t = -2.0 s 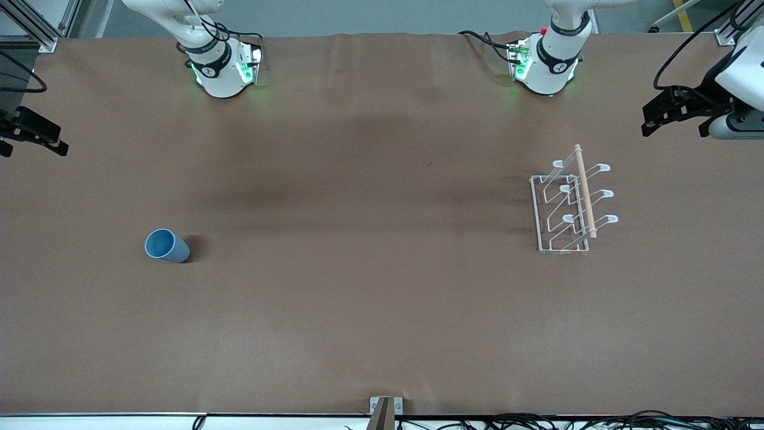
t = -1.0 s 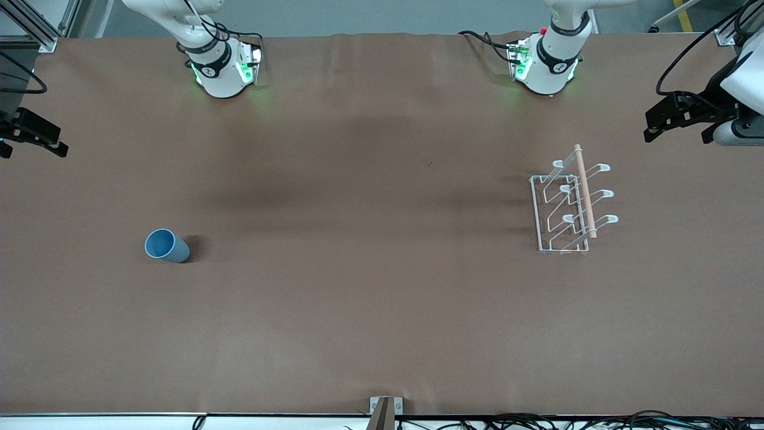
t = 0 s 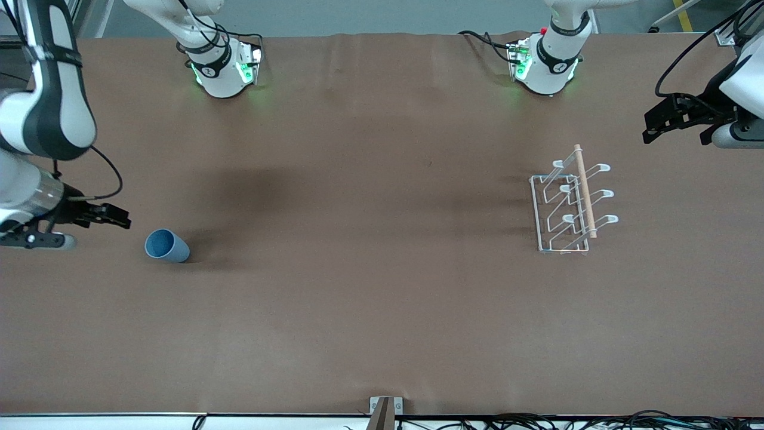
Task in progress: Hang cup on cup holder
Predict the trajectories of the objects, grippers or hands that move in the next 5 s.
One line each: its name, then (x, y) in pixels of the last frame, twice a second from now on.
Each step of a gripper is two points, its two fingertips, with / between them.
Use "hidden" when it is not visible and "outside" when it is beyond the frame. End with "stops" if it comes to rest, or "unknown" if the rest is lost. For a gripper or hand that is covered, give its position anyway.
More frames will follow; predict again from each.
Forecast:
blue cup: (167, 246) (168, 246) (168, 246) (166, 245) (174, 237) (230, 209) (277, 179) (301, 156) (317, 153) stops
robot's left gripper: (646, 140)/(699, 141) (646, 140)/(699, 141) (645, 141)/(698, 142) (644, 142)/(697, 143) (644, 142)/(697, 143) (644, 142)/(697, 143) (625, 141)/(677, 145) (575, 146)/(627, 158) (486, 136)/(535, 159) (400, 119)/(447, 146) (375, 124)/(419, 152)
robot's right gripper: (88, 223)/(126, 224) (119, 238)/(152, 239) (137, 245)/(164, 247) (152, 247)/(155, 247) (148, 241)/(149, 241) (211, 211)/(213, 211) (270, 184)/(270, 183) (298, 152)/(298, 152) (316, 152)/(316, 152) stops

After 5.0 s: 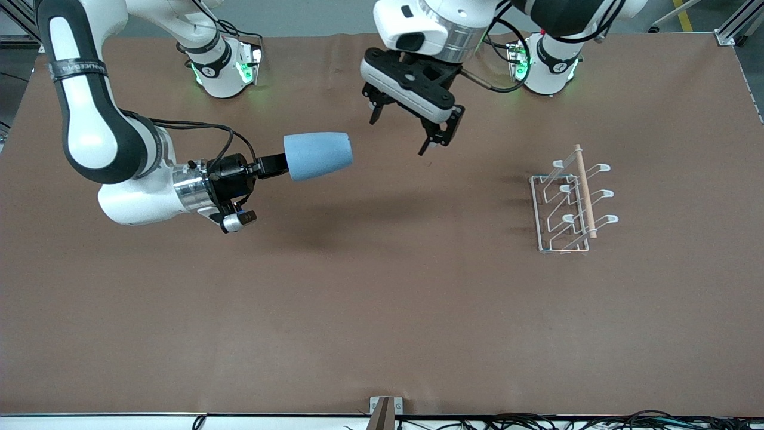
blue cup: (318, 155) (318, 153) (318, 155) (321, 166) (323, 201) (323, 202) (323, 203) (323, 203) (325, 204) (370, 215) (447, 232)
robot's left gripper: (375, 124)/(420, 152) (344, 128)/(387, 158) (329, 129)/(370, 161) (312, 145)/(350, 179) (313, 150)/(348, 185) (314, 181)/(340, 214) (319, 183)/(341, 213) (320, 185)/(339, 215) (326, 195)/(340, 218) (350, 199)/(364, 221) (453, 215)/(473, 234)
robot's right gripper: (317, 154)/(317, 154) (317, 152)/(317, 151) (317, 153)/(317, 153) (318, 161)/(318, 161) (320, 200)/(320, 200) (320, 200)/(320, 200) (320, 200)/(320, 200) (320, 200)/(320, 200) (320, 201)/(320, 201) (315, 202)/(317, 201) (243, 216)/(257, 215)

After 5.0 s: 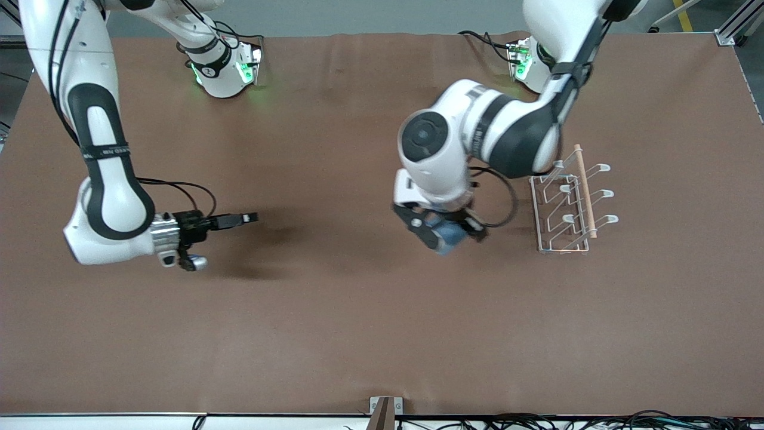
blue cup: (446, 232) (527, 230) (592, 227) (586, 212) (583, 212) (577, 212) (562, 221) stops
robot's left gripper: (452, 214)/(472, 234) (557, 211)/(579, 235) (601, 207)/(619, 233) (596, 195)/(608, 222) (597, 198)/(607, 225) (591, 198)/(602, 222) (582, 193)/(598, 223) (572, 194)/(597, 219) (557, 183)/(600, 191) (591, 160)/(645, 154) (625, 163)/(680, 154)
robot's right gripper: (244, 216)/(257, 215) (163, 228)/(189, 223) (65, 227)/(107, 218) (24, 214)/(71, 207) (8, 197)/(57, 193) (0, 181)/(49, 183) outside/(48, 170) (13, 161)/(63, 164) stops

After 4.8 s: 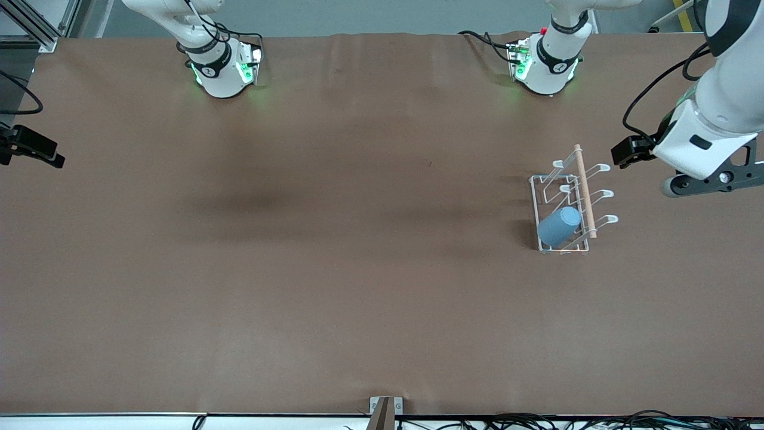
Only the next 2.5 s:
robot's left gripper: (622, 163)/(678, 154) (637, 163)/(689, 153) (648, 160)/(695, 149) (654, 153)/(703, 148) (644, 151)/(694, 150) (644, 144)/(695, 145)

